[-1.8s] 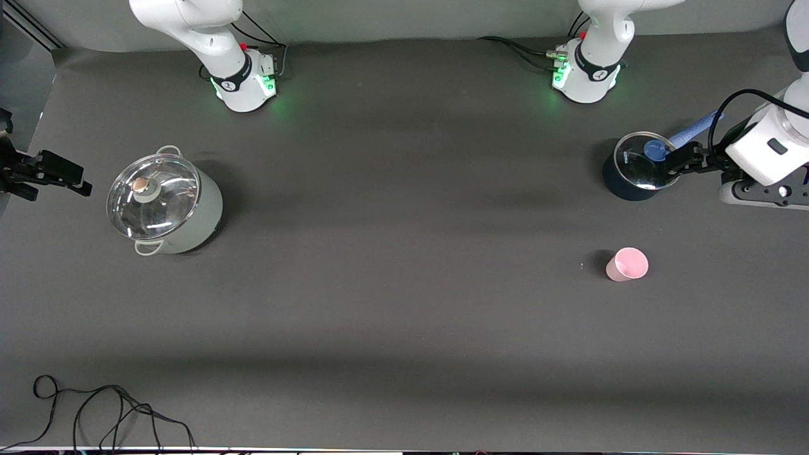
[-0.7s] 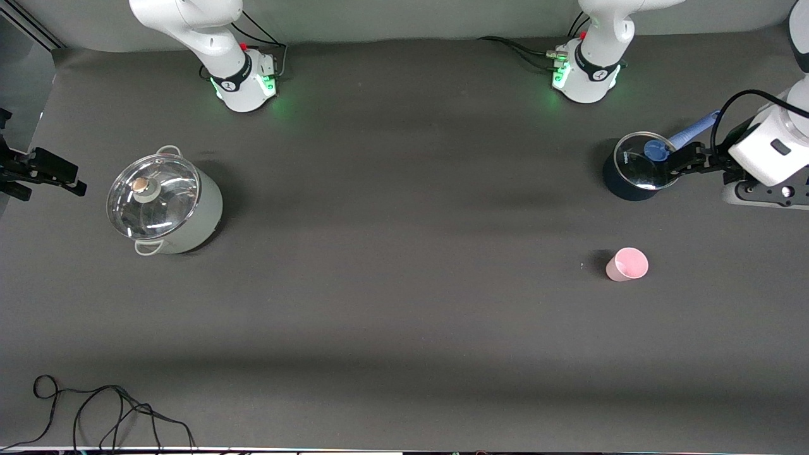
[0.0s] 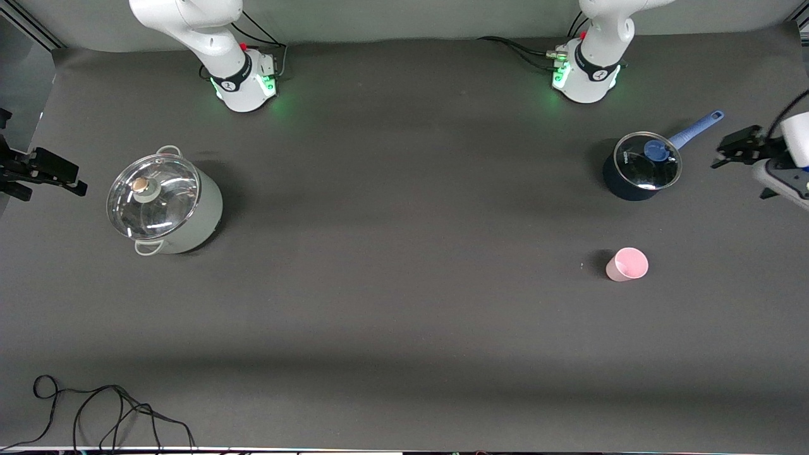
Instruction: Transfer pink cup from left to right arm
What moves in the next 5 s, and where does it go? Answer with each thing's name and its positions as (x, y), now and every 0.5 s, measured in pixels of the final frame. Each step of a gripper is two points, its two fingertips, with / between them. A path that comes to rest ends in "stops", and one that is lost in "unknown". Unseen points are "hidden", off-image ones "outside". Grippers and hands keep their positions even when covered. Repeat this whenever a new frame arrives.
pink cup: (627, 264) (627, 264) (627, 264) (627, 264) (627, 264) (627, 264) (627, 264) (624, 266) (621, 270) (614, 273) (576, 293)
robot's left gripper: (717, 166)/(761, 194) (754, 182)/(781, 226) (764, 210)/(780, 253) (715, 233)/(725, 270) (673, 234)/(681, 267) (646, 242)/(654, 274) (623, 250)/(629, 283) (610, 256)/(618, 289) (603, 264)/(609, 287) (594, 266)/(599, 289) (555, 286)/(561, 311)
robot's right gripper: (32, 196)/(83, 191) (33, 196)/(84, 192) (33, 199)/(84, 195) (49, 205)/(100, 199) (46, 207)/(97, 201) (43, 206)/(94, 200) (41, 205)/(93, 199) (46, 198)/(96, 192) (44, 196)/(95, 190) (44, 196)/(95, 190) (49, 190)/(95, 193)

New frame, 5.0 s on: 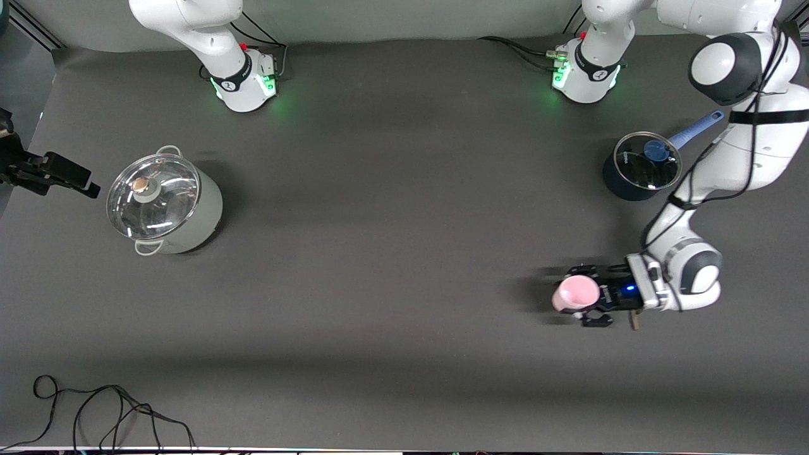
pink cup: (575, 293) (501, 312) (447, 286) (392, 259) (331, 201) (307, 184) stops
robot's left gripper: (554, 286)/(560, 311) (478, 307)/(486, 335) (416, 301)/(428, 330) (373, 261)/(389, 292) (311, 202)/(327, 233) (288, 183)/(303, 215) stops
robot's right gripper: (49, 190)/(95, 193) (51, 177)/(90, 192) (60, 172)/(95, 193) (88, 169)/(124, 190) (103, 174)/(141, 194) (145, 149)/(184, 172) (218, 134)/(255, 161) (248, 154)/(280, 184) (263, 151)/(296, 181) (272, 156)/(303, 185) (290, 173)/(297, 180)

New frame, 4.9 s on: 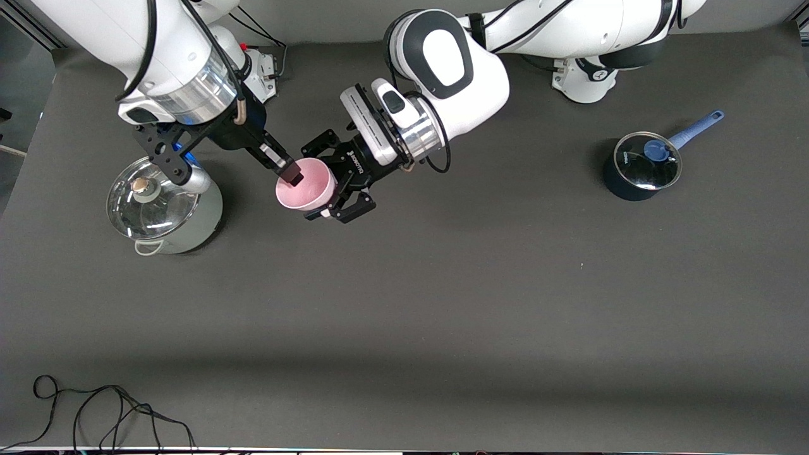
pink cup: (306, 185) (300, 193) (295, 201) (285, 209) (178, 230) (71, 250) (43, 273) (95, 298) (139, 315) (149, 321) (147, 321)
robot's left gripper: (286, 186)/(303, 218) (286, 186)/(302, 217) (290, 186)/(311, 227) (304, 200)/(330, 244) (379, 253)/(406, 293) (440, 268)/(465, 304) (443, 275)/(465, 312) (505, 297)/(521, 335) (597, 266)/(598, 307) (640, 232)/(634, 276) (690, 187)/(686, 236)
robot's right gripper: (285, 168)/(299, 181) (292, 176)/(294, 177) (292, 178)/(294, 180) (274, 197)/(275, 199) (178, 251)/(179, 252) (14, 273)/(16, 273) (6, 269)/(9, 269) (75, 303)/(77, 302) (123, 321)/(124, 320) (132, 327)/(134, 326) (119, 331)/(139, 325)

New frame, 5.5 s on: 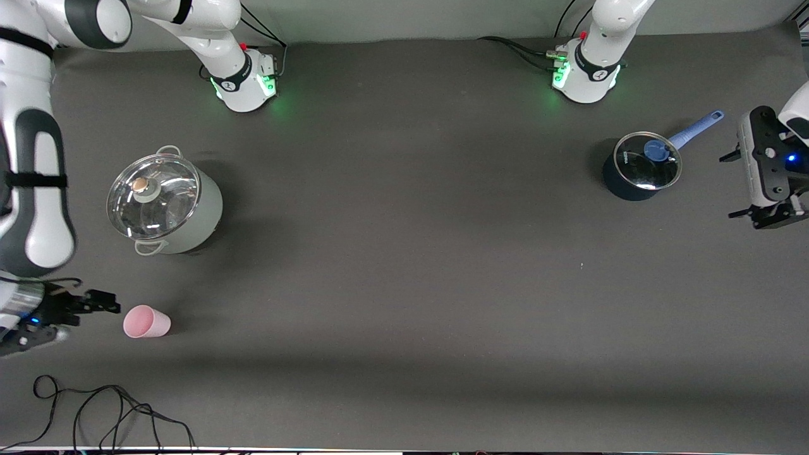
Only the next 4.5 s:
robot's left gripper: (724, 163)/(732, 214) (731, 159)/(768, 204) (716, 168)/(771, 195) (681, 171)/(736, 186) (672, 171)/(726, 186) (676, 172)/(731, 186) (694, 182)/(750, 198) (680, 180)/(738, 191) (662, 180)/(718, 185) (662, 181)/(718, 185)
robot's right gripper: (79, 320)/(116, 309) (33, 271)/(75, 269) (50, 226)/(92, 227) (54, 196)/(95, 201) (49, 194)/(97, 194) (50, 194)/(97, 193) (60, 196)/(108, 195) stops

